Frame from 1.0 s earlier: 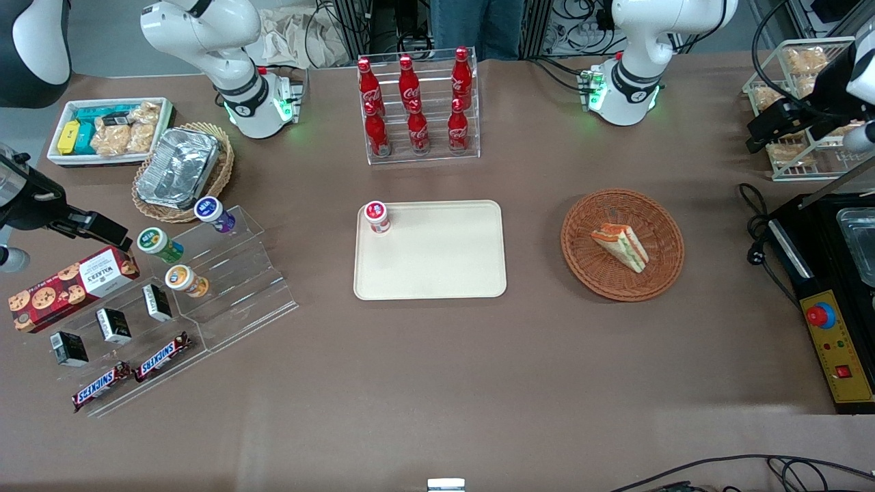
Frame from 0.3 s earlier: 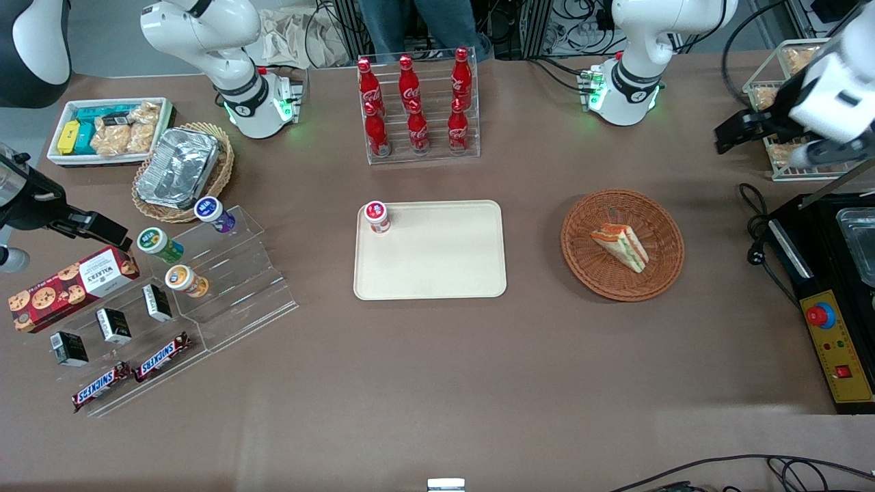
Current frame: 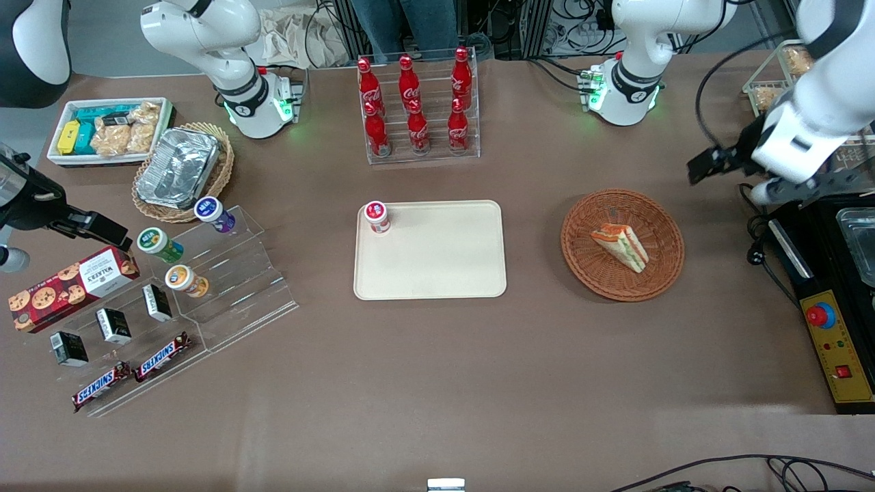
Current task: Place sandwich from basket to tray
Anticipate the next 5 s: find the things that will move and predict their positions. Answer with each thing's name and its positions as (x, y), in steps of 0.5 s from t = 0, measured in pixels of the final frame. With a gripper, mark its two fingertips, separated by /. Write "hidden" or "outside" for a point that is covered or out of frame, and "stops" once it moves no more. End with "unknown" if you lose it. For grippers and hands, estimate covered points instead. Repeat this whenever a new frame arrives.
wrapped triangular sandwich: (622, 246) (622, 246) (622, 246) (622, 246) (622, 246) (622, 246) (622, 246) (631, 236) (646, 220) (627, 217) (581, 224)
gripper: (692, 181)/(740, 173) (650, 215)/(687, 200) (631, 234)/(662, 216) (626, 238)/(655, 219) (619, 248)/(645, 227) (617, 254)/(641, 232) (612, 248)/(626, 237) (624, 233)/(629, 230) (646, 217)/(652, 213) (623, 205)/(629, 202) (567, 202)/(575, 200)

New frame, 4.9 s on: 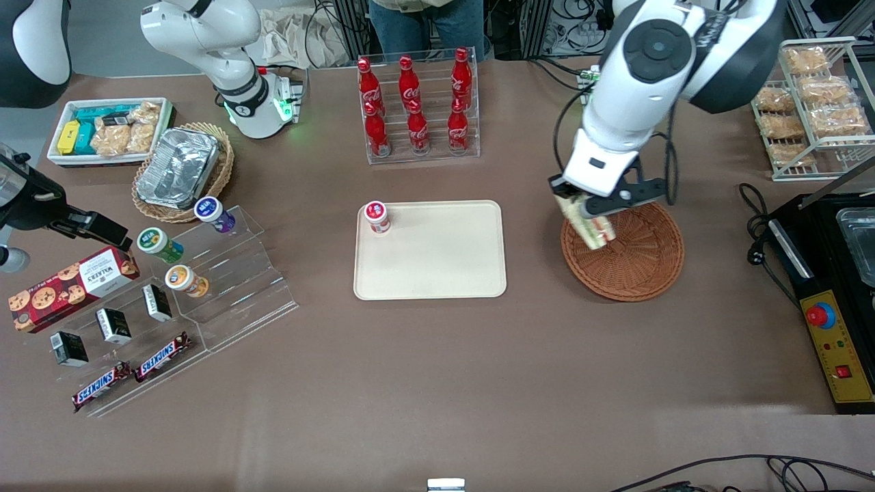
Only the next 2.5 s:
wrapped triangular sandwich: (588, 221) (526, 242) (480, 254) (475, 259) stops
gripper: (573, 201)/(581, 199) (514, 219)/(521, 219) (474, 232)/(480, 233) (469, 246)/(475, 247) (476, 250)/(505, 253) (580, 231)/(628, 233)

